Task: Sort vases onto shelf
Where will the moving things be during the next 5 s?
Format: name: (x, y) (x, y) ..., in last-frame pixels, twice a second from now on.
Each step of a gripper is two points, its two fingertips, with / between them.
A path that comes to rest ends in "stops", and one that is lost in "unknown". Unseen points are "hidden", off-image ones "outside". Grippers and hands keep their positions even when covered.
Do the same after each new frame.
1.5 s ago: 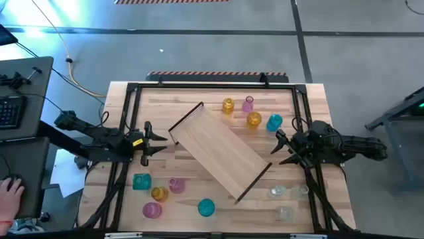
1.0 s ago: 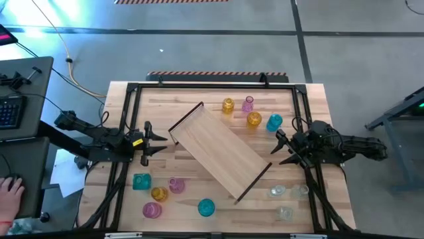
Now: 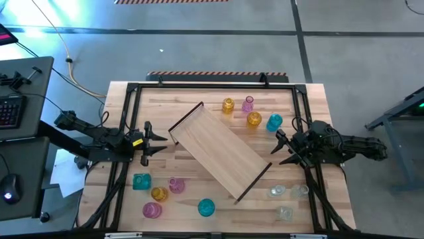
robot's left gripper: (168, 141)/(167, 148) (168, 141)/(167, 148) (168, 141)/(167, 148) (168, 141)/(167, 147) (151, 110)/(152, 116) (140, 90)/(145, 95) (167, 107)/(170, 114) (160, 90)/(166, 96) (159, 93)/(165, 99) (172, 118)/(175, 126) (183, 132)/(185, 140)

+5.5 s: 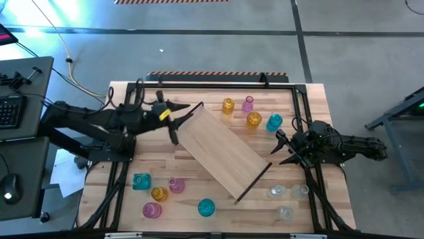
robot's left gripper: (193, 105)/(195, 113) (217, 108)/(218, 116) (226, 95)/(228, 103) (215, 84)/(217, 92) (213, 82)/(216, 89) (208, 94)/(210, 102) (174, 137)/(175, 144) (167, 159)/(167, 166) (172, 166)/(171, 173) (176, 165)/(175, 173) (175, 169)/(174, 180)
robot's right gripper: (279, 164)/(271, 155) (280, 163)/(272, 154) (280, 147)/(274, 137) (280, 131)/(278, 121) (283, 125)/(281, 114) (260, 124)/(260, 113) (253, 118)/(255, 108) (253, 117)/(256, 107) (254, 119)/(257, 109) stops

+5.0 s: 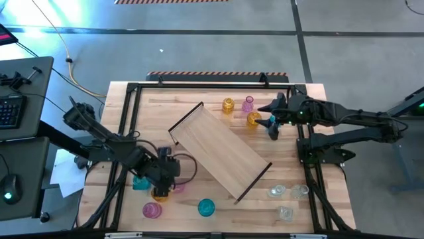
purple ribbed glass vase: (176, 185) (176, 185) (176, 185) (177, 184) (183, 177) (186, 176) (186, 178) (195, 169) (209, 152) (216, 152) (219, 151)
robot's left gripper: (175, 169)/(174, 180) (175, 170)/(173, 181) (175, 175)/(174, 182) (175, 179)/(174, 180) (176, 181)/(176, 181) (177, 184)/(177, 185) (175, 186)/(175, 186) (181, 169)/(181, 169) (196, 148)/(196, 148) (205, 151)/(205, 151) (208, 148)/(208, 149)
robot's right gripper: (254, 120)/(257, 111) (254, 121)/(257, 111) (254, 121)/(257, 111) (254, 121)/(257, 112) (254, 121)/(257, 112) (254, 121)/(257, 112) (254, 122)/(257, 112) (254, 123)/(257, 113) (251, 126)/(253, 117) (247, 125)/(249, 119) (246, 126)/(246, 126)

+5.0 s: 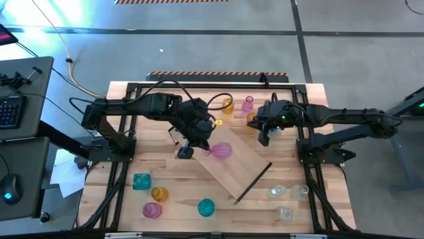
robot's left gripper: (208, 148)/(208, 149) (208, 148)/(208, 149) (211, 150)/(210, 150) (216, 152)/(216, 153) (219, 146)/(219, 146) (223, 143)/(223, 144) (226, 145)/(226, 146) (227, 144)/(226, 147) (229, 141)/(227, 147) (212, 136)/(210, 141) (202, 136)/(201, 140)
robot's right gripper: (246, 126)/(246, 126) (235, 146)/(235, 146) (230, 149)/(230, 149) (230, 150)/(230, 150) (230, 151)/(230, 151) (230, 151)/(230, 151) (231, 151)/(231, 151) (232, 151)/(232, 151) (233, 151)/(233, 151) (243, 131)/(243, 131) (260, 120)/(260, 120)

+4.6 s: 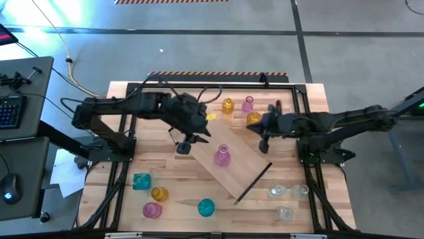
purple ribbed glass vase: (223, 155) (223, 155) (223, 155) (223, 155) (223, 155) (223, 155) (223, 155) (223, 155) (225, 156) (230, 159) (238, 164)
robot's left gripper: (210, 137)/(208, 142) (202, 135)/(201, 139) (211, 139)/(211, 143) (214, 136)/(215, 139) (205, 131)/(208, 134) (206, 135)/(209, 138) (211, 138)/(214, 140) (212, 139)/(215, 142) (220, 143)/(223, 146) (225, 146)/(228, 149) (235, 150)/(238, 153)
robot's right gripper: (247, 126)/(247, 126) (261, 120)/(261, 120) (260, 120)/(260, 120) (260, 121)/(260, 121) (260, 121)/(260, 121) (260, 122)/(260, 122) (260, 122)/(260, 122) (260, 123)/(260, 123) (260, 124)/(260, 124) (260, 124)/(260, 124) (260, 127)/(260, 127)

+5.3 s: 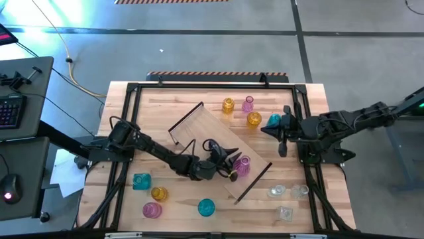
purple ribbed glass vase: (242, 166) (242, 166) (242, 166) (242, 166) (242, 166) (243, 167) (244, 167) (247, 170) stops
robot's left gripper: (239, 149)/(241, 152) (240, 147)/(242, 150) (239, 148)/(242, 152) (232, 151)/(235, 154) (237, 149)/(240, 153) (240, 152)/(242, 156) (233, 158)/(235, 161) (237, 162)/(239, 166) (236, 161)/(237, 165) (232, 175)/(233, 180) (238, 176)/(238, 180)

